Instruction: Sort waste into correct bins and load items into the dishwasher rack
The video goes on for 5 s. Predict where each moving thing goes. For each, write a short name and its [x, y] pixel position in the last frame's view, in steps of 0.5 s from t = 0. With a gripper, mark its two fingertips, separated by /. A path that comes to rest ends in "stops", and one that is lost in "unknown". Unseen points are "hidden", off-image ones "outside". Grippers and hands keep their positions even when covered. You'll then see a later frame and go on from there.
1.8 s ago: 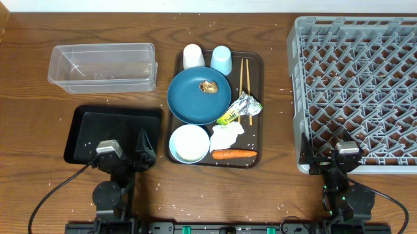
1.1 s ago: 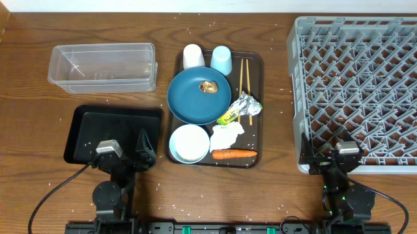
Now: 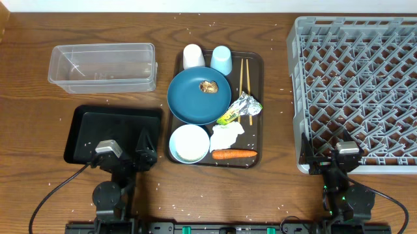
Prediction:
robot's left gripper: [115, 134]/[145, 129] [150, 135]/[173, 141] [153, 130]/[177, 138] [167, 129]/[197, 133] [164, 130]/[194, 129] [185, 143]/[217, 143] [196, 139]/[221, 138] [193, 138]/[212, 135] [193, 138]/[209, 135] [195, 136]/[210, 133] [194, 140]/[208, 137]

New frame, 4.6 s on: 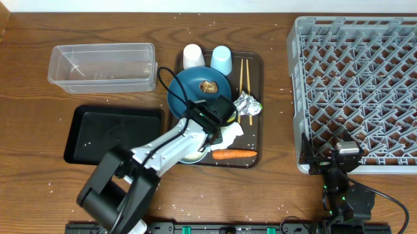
light blue bowl: [190, 144] [188, 143] [187, 143] [186, 143] [185, 142] hidden hidden [138, 125] [135, 122] [135, 120] [122, 121]
white rice: [190, 144] [189, 144] [188, 144] [187, 144] [186, 143] hidden hidden [135, 130] [129, 134] [134, 139] [126, 140]
robot's left gripper: [194, 137]/[210, 134] [194, 140]/[207, 137] [198, 139]/[204, 137] [202, 139]/[203, 139] [203, 139]/[203, 139] [205, 137]/[206, 136] [183, 120]/[184, 119] [145, 105]/[146, 105] [142, 111]/[143, 110] [144, 109]/[144, 109] [116, 109]/[115, 108]

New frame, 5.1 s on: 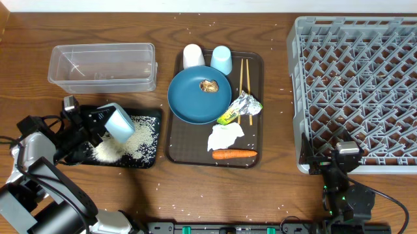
light blue bowl: [118, 122] [117, 122] [116, 120] [117, 121] [119, 122] [117, 126] [114, 120] [116, 114] [120, 112] [121, 112] [118, 107]
robot's left gripper: [114, 109]/[114, 108] [113, 107]/[113, 107] [113, 106]/[113, 105] [113, 105]/[113, 105] [119, 110]/[118, 110] [115, 108]/[115, 107] [111, 105]/[111, 104] [111, 98]/[111, 98] [117, 96]/[117, 95] [112, 89]/[112, 89] [113, 90]/[112, 90]

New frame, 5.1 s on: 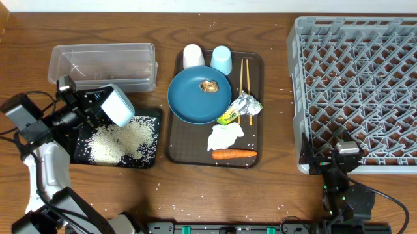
light blue bowl: [117, 105] [115, 104] [113, 103] [112, 103] [110, 102] [109, 99] [109, 94] [109, 92] [112, 97] [114, 104] [110, 106]
robot's left gripper: [111, 89]/[111, 88] [110, 87]/[109, 87] [108, 87]/[108, 86] [106, 86]/[106, 85] [105, 85]/[105, 85] [106, 84]/[106, 83] [107, 77]/[107, 76] [109, 78]/[108, 78] [111, 82]/[111, 81] [117, 84]/[117, 84] [121, 91]/[121, 91]

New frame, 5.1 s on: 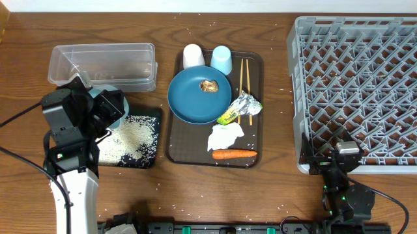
light blue bowl: [109, 107] [122, 104] [134, 101] [121, 103] [117, 93] [125, 77] [116, 68] [93, 82] [84, 98] [108, 116] [152, 127]
robot's left gripper: [119, 91]/[120, 91] [144, 82]/[145, 82] [129, 86]/[129, 85] [115, 85]/[115, 85] [106, 76]/[106, 76] [142, 74]/[142, 74] [111, 54]/[111, 54] [91, 69]/[91, 69] [87, 91]/[88, 91] [130, 106]/[131, 106] [179, 125]/[180, 125]

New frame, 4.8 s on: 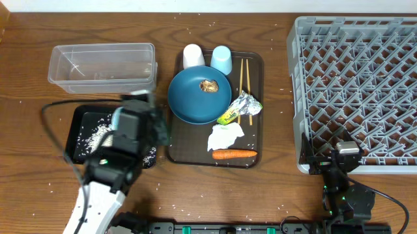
light blue bowl: [133, 124] [181, 133] [188, 139] [189, 142] stops
dark blue plate: [199, 95] [199, 95] [199, 95] [199, 95] [199, 95] [199, 95] [199, 95] [199, 95] [201, 95] [210, 98] [216, 100]
brown food scrap: [208, 86] [208, 86] [208, 86] [208, 86] [208, 86] [208, 86] hidden hidden hidden hidden [226, 93]
crumpled foil wrapper: [240, 108] [240, 108] [240, 108] [240, 108] [240, 108] [240, 108] [240, 108] [240, 108] [242, 108] [246, 111] [252, 115]
robot's left gripper: [160, 119]/[161, 119] [200, 132]/[201, 132] [204, 139]/[205, 139] [199, 141]/[211, 142] [201, 134]/[215, 135] [194, 108]/[208, 110] [207, 100]/[219, 103] [226, 104]/[237, 108] [228, 109]/[235, 112] [240, 118]/[247, 121] [239, 120]/[245, 123]

